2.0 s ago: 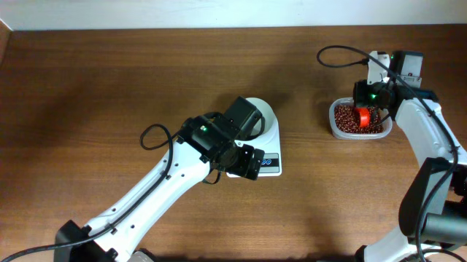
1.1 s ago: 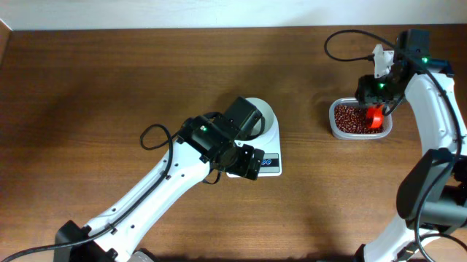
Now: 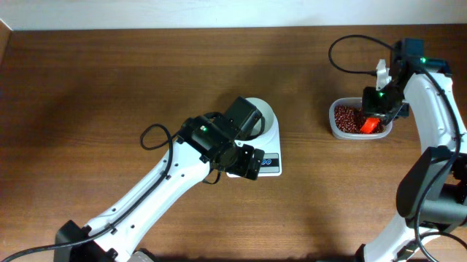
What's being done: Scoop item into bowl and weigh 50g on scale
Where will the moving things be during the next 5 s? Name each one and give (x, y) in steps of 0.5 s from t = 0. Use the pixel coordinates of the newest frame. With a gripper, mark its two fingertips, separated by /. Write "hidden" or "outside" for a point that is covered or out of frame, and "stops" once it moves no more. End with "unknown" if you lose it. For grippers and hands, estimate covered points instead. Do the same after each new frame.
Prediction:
red measuring scoop: (371, 123) (372, 123) (371, 122) (368, 122) (368, 122) (369, 121) (369, 121) (365, 121) (361, 119) stops
robot's right gripper: (365, 114)/(374, 115) (369, 116)/(372, 117) (368, 115)/(369, 115) (364, 117)/(373, 117) (362, 115)/(376, 115) (365, 114)/(373, 114) (369, 113)/(369, 113) (362, 115)/(362, 115) (360, 116)/(360, 116) (355, 118)/(355, 118) (360, 118)/(360, 118)

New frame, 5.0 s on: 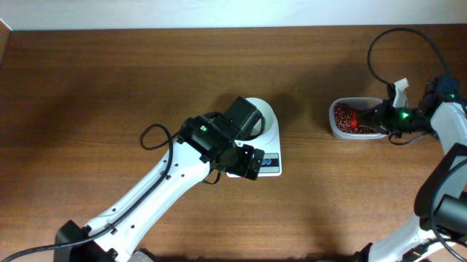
red measuring scoop: (356, 118) (372, 114) (372, 114) (370, 112) (367, 109) (363, 108) (312, 112) (283, 112) (273, 106) (263, 101) (261, 102)
robot's right gripper: (358, 118)/(358, 118) (383, 115)/(383, 115) (384, 116)/(384, 116) (383, 113)/(383, 113) (381, 113)/(381, 113) (377, 110)/(377, 110) (324, 110)/(324, 110) (284, 112)/(284, 112) (272, 108)/(272, 108) (275, 102)/(275, 101) (266, 105)/(266, 105)

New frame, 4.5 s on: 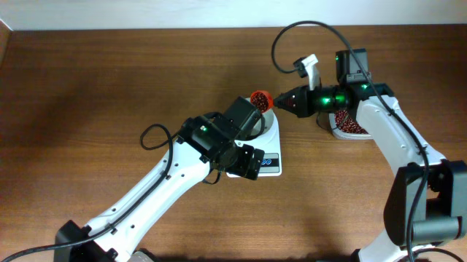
red measuring scoop: (263, 101) (261, 102) (259, 103) (259, 102) (267, 93) (338, 102) (369, 121) (358, 119) (364, 115) (369, 114) (371, 115)
robot's right gripper: (275, 102)/(275, 101) (266, 105)/(266, 105) (269, 107)/(269, 107) (269, 104)/(269, 104) (269, 98)/(269, 98) (364, 106)/(364, 106) (373, 122)/(374, 122) (357, 117)/(357, 117) (374, 115)/(374, 115) (382, 116)/(382, 116) (383, 117)/(383, 117)

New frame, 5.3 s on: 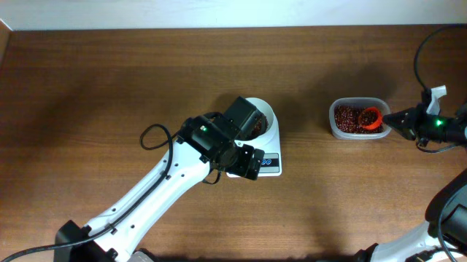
red measuring scoop: (373, 118) (380, 116) (377, 111) (370, 102) (313, 103) (258, 107) (262, 105) (258, 103) (258, 103) (264, 97) (329, 102)
robot's right gripper: (384, 119)/(384, 119) (390, 115)/(390, 115) (387, 113)/(387, 113) (388, 101)/(388, 101) (326, 101)/(326, 102) (264, 107)/(265, 107) (275, 101)/(275, 101) (267, 103)/(267, 103) (266, 103)/(266, 103) (271, 99)/(271, 99) (338, 85)/(338, 85)

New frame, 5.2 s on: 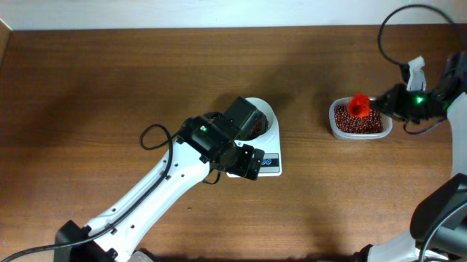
red measuring scoop: (361, 106) (364, 105) (338, 74) (296, 79) (271, 91) (258, 106) (259, 115) (258, 126) (256, 115) (255, 104) (257, 99)
robot's right gripper: (371, 105)/(371, 105) (376, 107)/(376, 107) (341, 74)/(341, 74) (296, 72)/(297, 71) (266, 99)/(266, 99) (265, 104)/(265, 104) (265, 111)/(265, 110) (261, 122)/(261, 122) (262, 117)/(262, 117) (267, 102)/(267, 102) (268, 99)/(268, 99)

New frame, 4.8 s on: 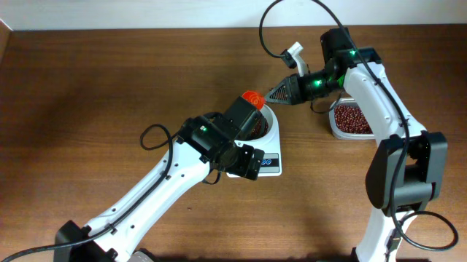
red measuring scoop: (255, 100) (260, 99) (369, 98) (365, 105) (307, 97) (255, 107) (256, 113) (256, 119) (264, 117) (281, 103) (298, 90)
robot's right gripper: (267, 98)/(267, 98) (274, 96)/(274, 96) (380, 96)/(380, 96) (376, 97)/(376, 97) (304, 87)/(304, 87) (257, 105)/(257, 105) (259, 111)/(259, 111) (255, 121)/(255, 121) (266, 107)/(266, 107) (266, 107)/(266, 107) (310, 87)/(310, 87)

